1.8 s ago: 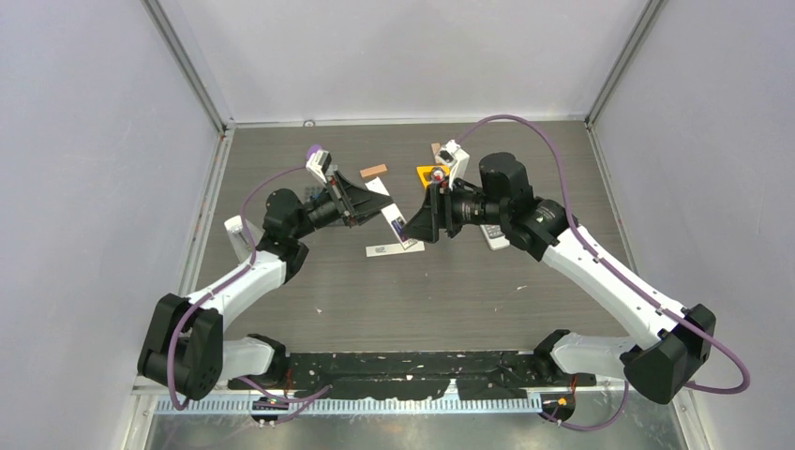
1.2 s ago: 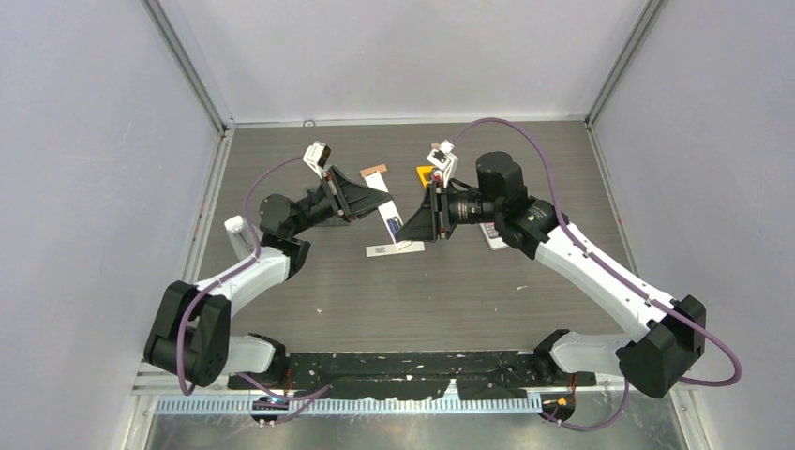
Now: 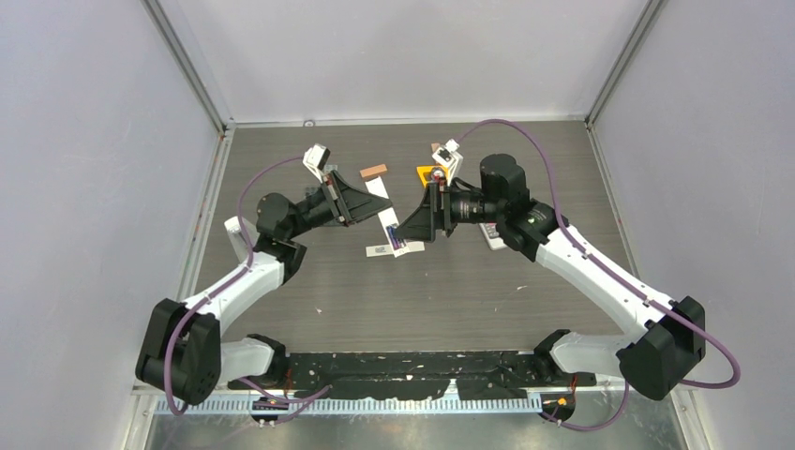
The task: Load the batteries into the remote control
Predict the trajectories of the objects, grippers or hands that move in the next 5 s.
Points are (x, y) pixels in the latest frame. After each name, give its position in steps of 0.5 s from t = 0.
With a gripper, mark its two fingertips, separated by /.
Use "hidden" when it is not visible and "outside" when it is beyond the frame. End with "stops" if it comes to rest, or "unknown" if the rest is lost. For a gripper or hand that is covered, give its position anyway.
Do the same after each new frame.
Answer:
slim white remote control: (388, 218) (388, 218) (387, 218) (386, 218) (382, 219) (380, 220) (384, 223) (393, 256) (390, 292) stops
robot's left gripper: (391, 201)/(390, 200) (391, 202)/(391, 201) (390, 202)/(390, 201) (390, 202)/(391, 201) (383, 203)/(385, 200) (378, 208)/(381, 204) (376, 208)/(382, 201) (324, 224)/(346, 206) (310, 237)/(335, 218) (314, 238)/(338, 219) (319, 234)/(341, 216)
robot's right gripper: (395, 233)/(407, 224) (390, 238)/(399, 231) (390, 236)/(394, 233) (384, 234)/(400, 227) (377, 226)/(402, 212) (366, 235)/(392, 217) (378, 231)/(390, 223) (405, 283)/(411, 272) (399, 304)/(400, 292) (400, 307)/(399, 285) (393, 302)/(394, 273)

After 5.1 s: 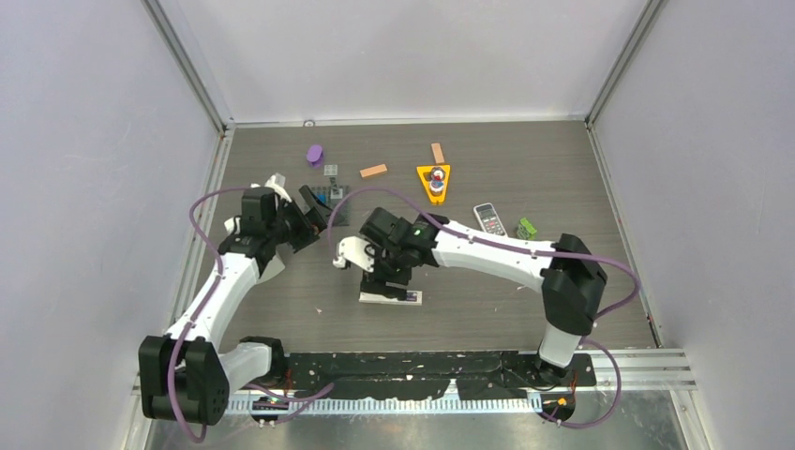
robot's left gripper: (319, 235)/(341, 217) (323, 244)/(342, 224) (330, 247)/(342, 232) (335, 244)/(345, 231) (342, 247)/(352, 235) (351, 242)/(362, 232) (347, 246)/(359, 237) (340, 248)/(351, 240) (344, 242)/(356, 234) (349, 241)/(361, 232) (358, 246)/(368, 238)
robot's right gripper: (390, 295)/(392, 266) (385, 267)/(390, 244) (378, 255)/(381, 234) (381, 256)/(383, 242) (382, 252)/(384, 242) (381, 250)/(382, 243) (381, 255)/(386, 239) (380, 254)/(384, 239) stops

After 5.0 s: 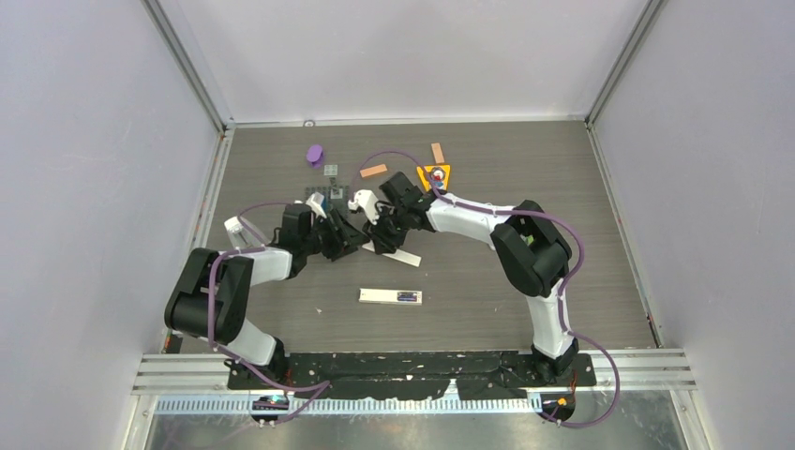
white battery cover: (393, 254) (390, 252) (389, 248) (381, 235) (375, 217) (375, 204) (376, 197) (380, 210) (391, 253) (389, 280) (388, 290)
robot's left gripper: (358, 246)/(368, 238) (363, 245)/(371, 239) (369, 240)/(370, 240) (362, 229)/(362, 228) (347, 204)/(347, 203) (350, 198)/(350, 197) (351, 193)/(351, 192) (349, 205)/(354, 190) (337, 242)/(352, 229) (336, 281)/(352, 268) (337, 291)/(353, 278)
robot's right gripper: (377, 252)/(380, 243) (374, 250)/(377, 241) (373, 250)/(379, 237) (385, 232)/(406, 209) (405, 185)/(425, 199) (393, 185)/(405, 200) (392, 193)/(397, 200) (393, 197)/(394, 198) (406, 244)/(407, 245) (400, 278)/(402, 278) (401, 284)/(402, 285)

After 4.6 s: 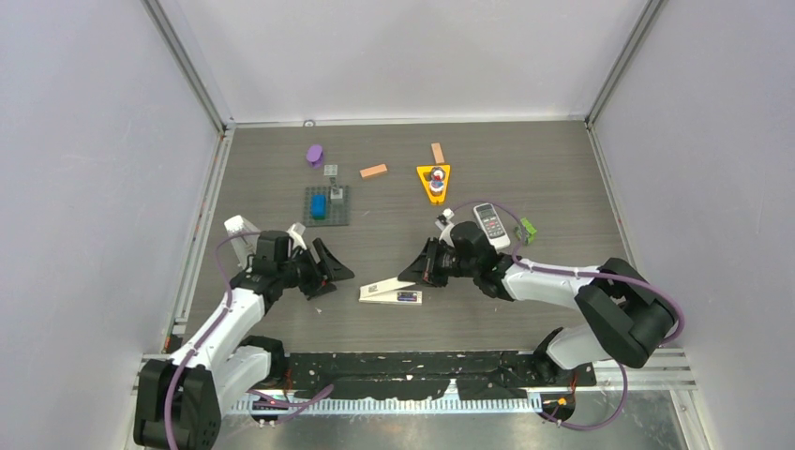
white battery cover: (388, 286) (388, 292) (387, 294) (387, 296) (389, 297) (389, 297) (389, 297) (389, 298) stops
robot's left gripper: (336, 286)/(352, 273) (339, 292)/(355, 280) (345, 295)/(361, 284) (347, 297)/(361, 287) (351, 300)/(364, 292) (355, 302)/(366, 296) (356, 302)/(368, 295) (357, 301)/(368, 296) stops
robot's right gripper: (400, 278)/(401, 278) (403, 286)/(404, 286) (403, 288)/(404, 289) (403, 291)/(404, 291) (405, 293)/(406, 293) (405, 292)/(406, 293) (406, 293)/(407, 293) (406, 294)/(408, 294) (408, 295)/(411, 297) (421, 299)/(435, 305) (423, 303)/(437, 308)

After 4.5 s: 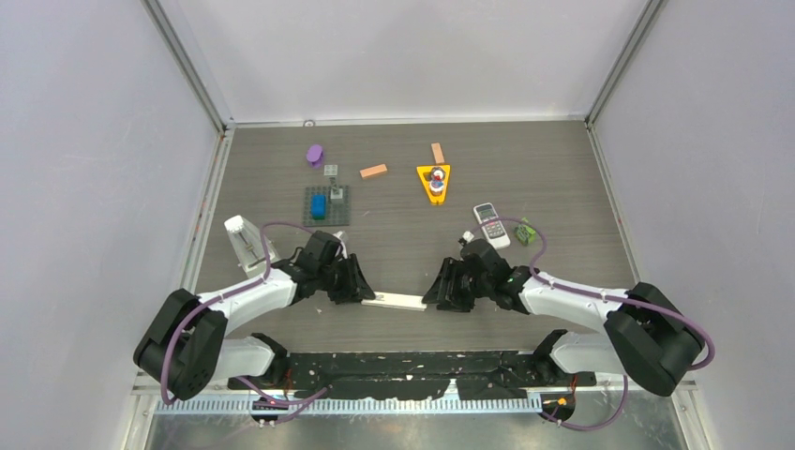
slim white remote control: (395, 301) (395, 301) (394, 301) (394, 300) (392, 296) (388, 293) (392, 299) (395, 303) (395, 303) (422, 276) (452, 247)
white battery cover: (395, 301) (395, 301) (394, 301) (394, 300) (392, 296) (388, 293) (392, 298) (395, 302) (395, 302) (422, 275) (452, 246)
robot's left gripper: (363, 301)/(372, 297) (363, 300)/(372, 297) (364, 301)/(372, 298) (365, 302)/(373, 299) (370, 285)/(376, 282) (370, 276)/(376, 274) (359, 294)/(371, 290) (337, 277)/(362, 272) (303, 260)/(335, 251) (291, 254)/(325, 246) (294, 253)/(329, 246)
robot's right gripper: (423, 301)/(437, 307) (423, 303)/(436, 307) (420, 304)/(425, 306) (419, 306)/(425, 307) (414, 315)/(423, 317) (388, 323)/(405, 330) (416, 308)/(439, 310) (413, 297)/(441, 284) (399, 317)/(413, 286) (410, 301)/(415, 290) (456, 251)/(467, 246)

